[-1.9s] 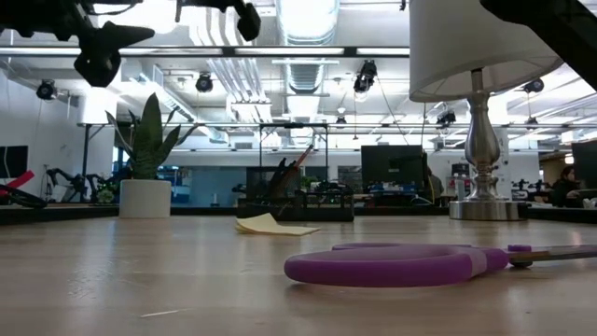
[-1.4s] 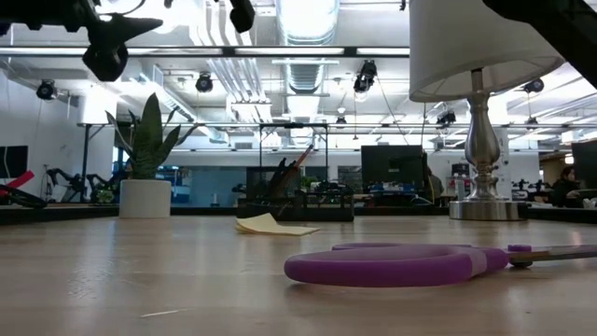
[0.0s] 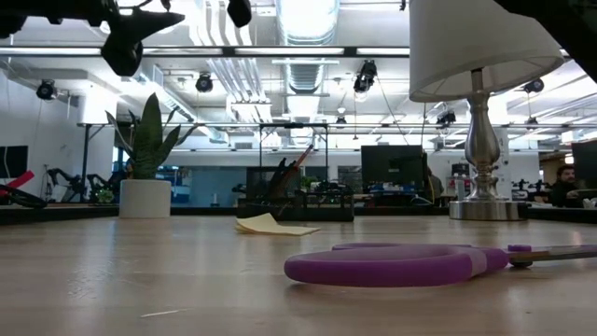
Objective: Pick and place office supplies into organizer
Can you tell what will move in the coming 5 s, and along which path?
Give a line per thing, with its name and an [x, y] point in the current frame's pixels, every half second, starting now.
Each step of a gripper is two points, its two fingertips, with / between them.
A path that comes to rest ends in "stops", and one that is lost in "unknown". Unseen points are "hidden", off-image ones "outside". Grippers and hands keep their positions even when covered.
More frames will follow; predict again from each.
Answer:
robot's left gripper: [174, 7]/outside [173, 3]/outside [172, 9]/outside [171, 9]/[170, 6] [171, 12]/[171, 10] [174, 1]/outside outside outside outside outside outside
robot's right gripper: outside outside outside outside outside/[184, 2] [302, 36]/[317, 39] [317, 29]/[333, 32] [306, 22]/[321, 27] [277, 3]/[292, 11] outside/[284, 5] outside/[284, 5]

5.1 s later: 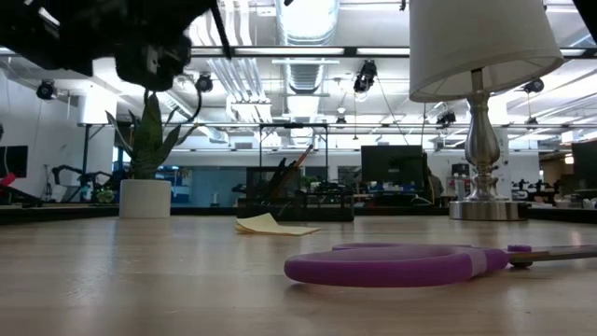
black pen: [216, 15] [253, 38] [273, 91] [277, 118] [279, 154] [285, 191] stops
robot's left gripper: outside [240, 11]/[240, 10] [270, 64]/[270, 64] [279, 94]/[279, 93] [279, 104]/[279, 104] [279, 104]/[278, 104] [284, 114]/[284, 114] [288, 112]/[287, 100] [290, 92]/[288, 78] outside outside
robot's right gripper: outside/[283, 5] outside/[284, 6] [281, 2]/[293, 4] [285, 3]/[292, 0] [285, 3]/outside [285, 3]/outside [284, 2]/outside [284, 1]/outside [284, 1]/outside outside outside

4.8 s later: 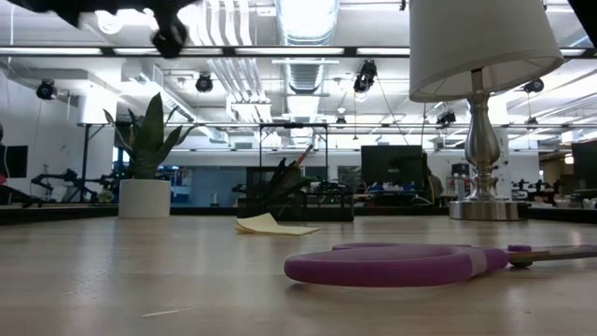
robot's left gripper: outside outside outside outside outside [159, 20]/[160, 11] stops
robot's right gripper: outside outside outside [264, 99]/[276, 105] [288, 150]/[312, 156] [280, 163]/[304, 171] [292, 171]/[314, 178] [286, 184]/[307, 194] [289, 187]/[304, 193] [293, 185]/[298, 187] [289, 180]/[289, 180]

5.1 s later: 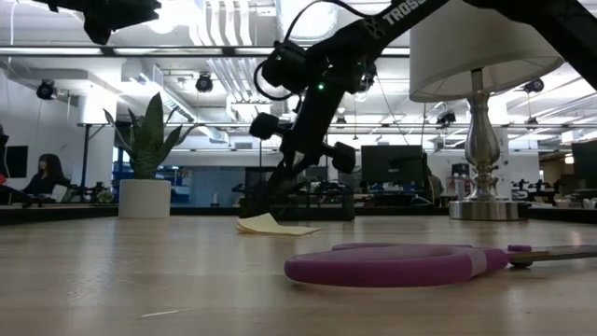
black pen: [285, 193] [285, 193] [285, 193] [284, 193] [278, 191] [266, 180] [263, 162] [274, 135] [273, 143] [263, 173] [258, 185]
robot's left gripper: [158, 24]/[159, 16] [157, 23]/[158, 14] [157, 24]/[159, 15] [157, 25]/[159, 16] [157, 25]/[159, 16] [157, 26]/[159, 17] [156, 25]/[158, 16] [154, 22]/[155, 13] [154, 22]/[155, 13] [152, 16]/[153, 7] [152, 9]/[153, 2]
robot's right gripper: [288, 178]/[288, 178] [296, 184]/[305, 188] [288, 186]/[304, 194] [291, 191]/[300, 195] [288, 192]/[293, 194] [279, 171]/[284, 173] [267, 139]/[268, 139] [277, 108]/[278, 108] [275, 122]/[275, 122] [266, 144]/[273, 145] [263, 142]/[276, 145]

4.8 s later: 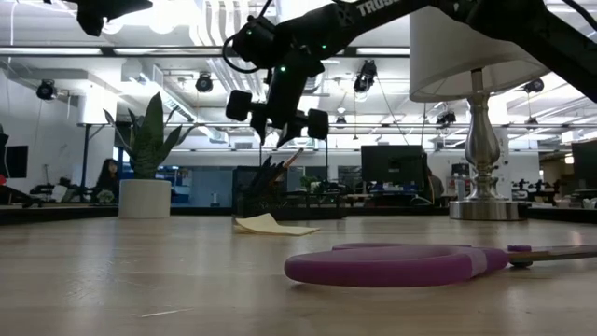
yellow sticky notes: [273, 226] [273, 226] [273, 226] [273, 226] [273, 226] [273, 226] [271, 227] [278, 228] [266, 222] [293, 187] [320, 169]
robot's left gripper: [152, 14]/[152, 6] [157, 11]/[158, 3] [157, 8]/[159, 1] [160, 16]/[161, 8] [156, 31]/[156, 21] [147, 44]/[148, 33] stops
robot's right gripper: [264, 143]/[276, 146] [258, 131]/[272, 136] [226, 117]/[239, 125] [267, 165]/[284, 170] [274, 188]/[271, 187] [278, 215]/[271, 212] [261, 223]/[255, 220] [278, 228]/[272, 226] [283, 225]/[283, 225] [284, 167]/[284, 167] [345, 139]/[345, 139]

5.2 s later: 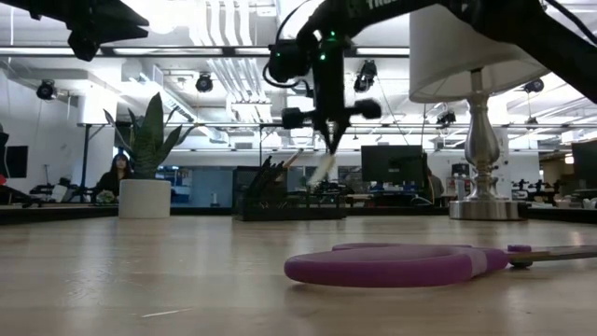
yellow sticky notes: [321, 171] [319, 182] [321, 195] [322, 207] stops
purple-handled scissors: [448, 262] [448, 262] [448, 262] [448, 262] [448, 262] [448, 262] [448, 262] [448, 262] [422, 248] [377, 225] [311, 170]
robot's right gripper: [331, 153]/[331, 153] [328, 170]/[328, 170] [317, 171]/[322, 171] [301, 159]/[314, 157] [336, 101]/[337, 105] [394, 157]/[380, 163] [381, 237]/[374, 234] [385, 256]/[377, 244] [386, 277]/[379, 269] [350, 261]/[351, 257] [273, 148]/[280, 148]

